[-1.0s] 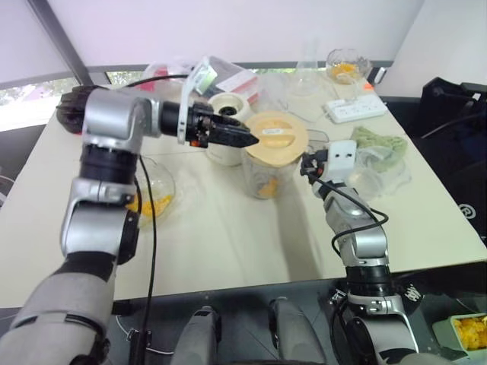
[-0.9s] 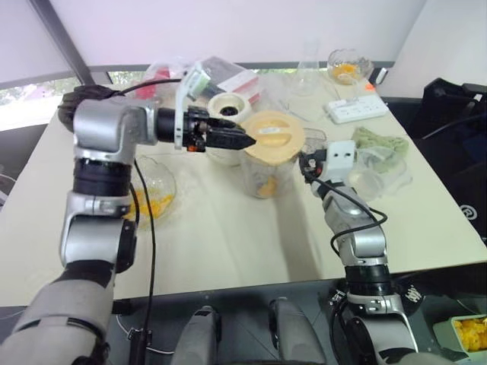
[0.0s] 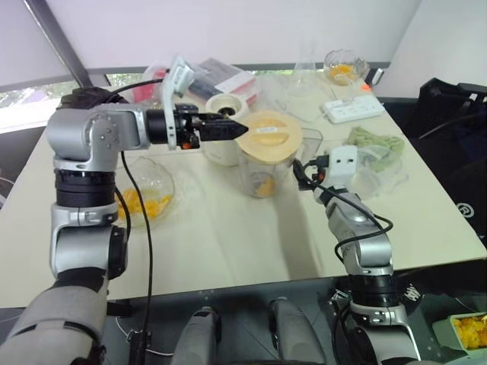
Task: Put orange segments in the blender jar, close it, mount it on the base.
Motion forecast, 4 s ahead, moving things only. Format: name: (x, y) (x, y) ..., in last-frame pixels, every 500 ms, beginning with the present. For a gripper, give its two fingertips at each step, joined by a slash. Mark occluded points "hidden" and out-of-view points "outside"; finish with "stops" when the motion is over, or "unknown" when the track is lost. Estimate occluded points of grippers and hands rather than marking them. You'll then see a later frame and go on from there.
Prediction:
clear blender jar with yellow lid: (269, 153) (269, 154) (272, 154) (285, 85) (261, 40) (232, 38) (218, 52) (220, 59) (223, 61)
left gripper: (249, 129)/(238, 123) (250, 127)/(239, 122) (239, 109)/(230, 105) (200, 162)/(186, 149) (189, 168)/(169, 156) (185, 165)/(162, 155) (184, 165)/(160, 156) (186, 165)/(162, 155) (189, 164)/(164, 154)
right gripper: (304, 151)/(313, 148) (304, 150)/(314, 147) (308, 148)/(317, 144) (323, 79)/(333, 76) (302, 30)/(312, 27) (272, 27)/(282, 24) (255, 43)/(265, 40) (256, 51)/(266, 47) (258, 56)/(268, 52)

